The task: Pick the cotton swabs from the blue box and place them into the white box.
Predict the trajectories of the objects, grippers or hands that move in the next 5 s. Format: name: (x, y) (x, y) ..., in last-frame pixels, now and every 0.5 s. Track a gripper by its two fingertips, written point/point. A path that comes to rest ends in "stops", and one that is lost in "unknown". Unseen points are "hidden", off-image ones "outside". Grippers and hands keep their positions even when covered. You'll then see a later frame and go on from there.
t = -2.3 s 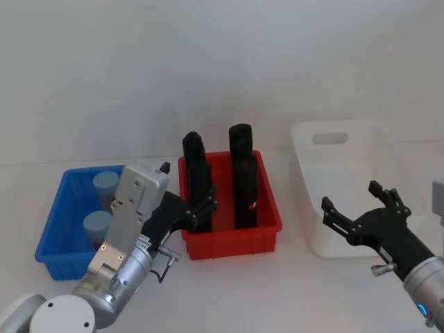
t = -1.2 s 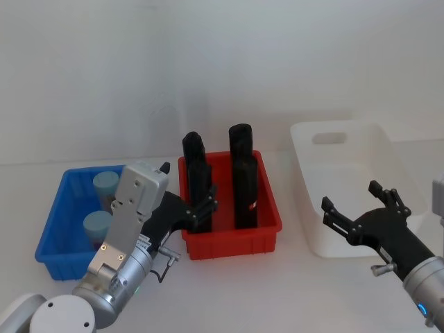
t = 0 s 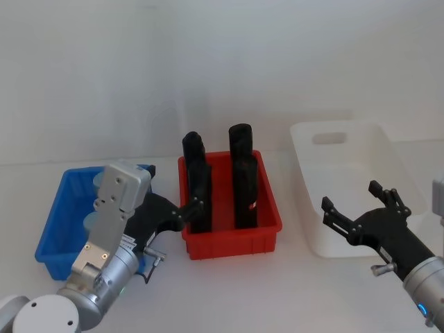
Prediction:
cotton swab jar with light blue lid: (101, 232) (101, 232) (101, 232) (101, 232) (101, 232) (102, 229) (103, 225) (103, 217) (112, 195) (129, 175) (171, 171)
robot's left gripper: (152, 172)/(198, 191) (118, 180)/(163, 195) (93, 193)/(136, 204) (80, 204)/(121, 214) (75, 216)/(114, 225) (80, 220)/(113, 227) (88, 219)/(112, 224) (85, 204)/(111, 210) (82, 175)/(109, 183) (110, 156)/(136, 167) (151, 149)/(174, 163)

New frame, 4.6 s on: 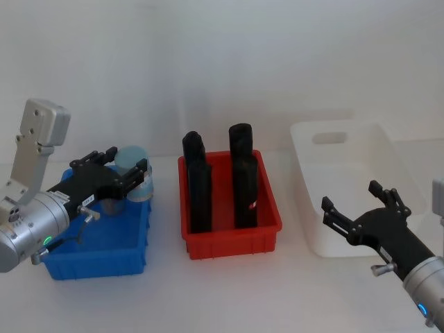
cotton swab jar with light blue lid: (135, 173) (180, 171) (224, 173) (241, 173) (246, 174) stops
robot's left gripper: (115, 154)/(141, 165) (161, 148)/(184, 163) (208, 147)/(228, 164) (226, 147)/(245, 165) (231, 147)/(250, 166) stops
robot's right gripper: (325, 201)/(370, 185) (325, 201)/(370, 185) (325, 201)/(370, 185) (315, 205)/(359, 186) (290, 221)/(329, 193) (266, 239)/(300, 201) (262, 225)/(297, 188) (258, 213)/(294, 178) (245, 208)/(279, 174) (232, 206)/(262, 173) (232, 195)/(253, 172)

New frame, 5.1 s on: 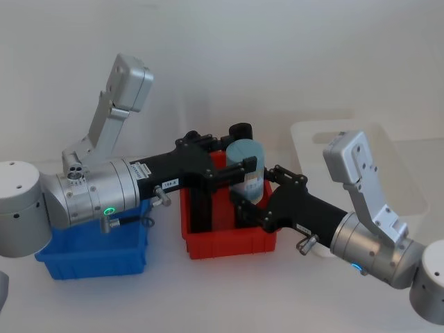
cotton swab jar with light blue lid: (246, 171) (247, 166) (276, 160) (321, 156) (354, 166) (354, 204) (366, 223) stops
robot's left gripper: (232, 145)/(251, 165) (227, 142)/(257, 171) (227, 142)/(257, 171) (227, 142)/(257, 171) (227, 142)/(257, 171) (227, 142)/(257, 171) (227, 142)/(257, 171) (224, 144)/(255, 173) (211, 151)/(246, 179) (196, 157)/(235, 183) (180, 163)/(223, 187)
robot's right gripper: (232, 194)/(253, 171) (233, 189)/(255, 166) (256, 183)/(279, 162) (305, 173)/(330, 157) (342, 172)/(367, 162) (343, 180)/(374, 168) (342, 173)/(380, 160) (342, 173)/(380, 159) (336, 183)/(376, 168) (330, 192)/(372, 177) (325, 200)/(370, 184)

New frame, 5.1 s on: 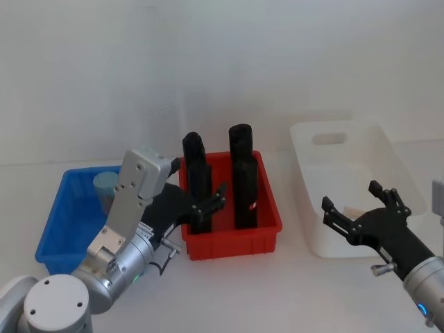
black folded umbrella: (245, 192) (245, 192) (245, 192) (245, 192) (245, 192) (245, 192) (245, 191) (249, 175) (253, 158) (269, 138) (310, 124)
robot's left gripper: (177, 164)/(220, 187) (166, 168)/(211, 190) stops
robot's right gripper: (325, 201)/(370, 185) (325, 201)/(370, 185) (319, 200)/(362, 183) (292, 197)/(329, 177) (265, 195)/(298, 174) (242, 192)/(272, 170) (231, 186)/(256, 167) (234, 177)/(248, 166) (239, 156)/(252, 146) (257, 122)/(273, 112) (299, 107)/(318, 99)

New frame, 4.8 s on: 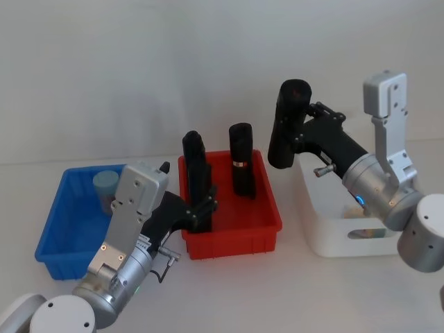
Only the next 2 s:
cotton swab jar with light blue lid: (366, 223) (366, 223) (367, 218) (369, 212) (370, 209)
black folded umbrella: (289, 123) (343, 126) (341, 158) (339, 191) (338, 211)
robot's right gripper: (279, 111)/(296, 102) (333, 110)/(353, 103) (354, 125)/(378, 118) (343, 136)/(386, 124) (342, 138)/(385, 125)

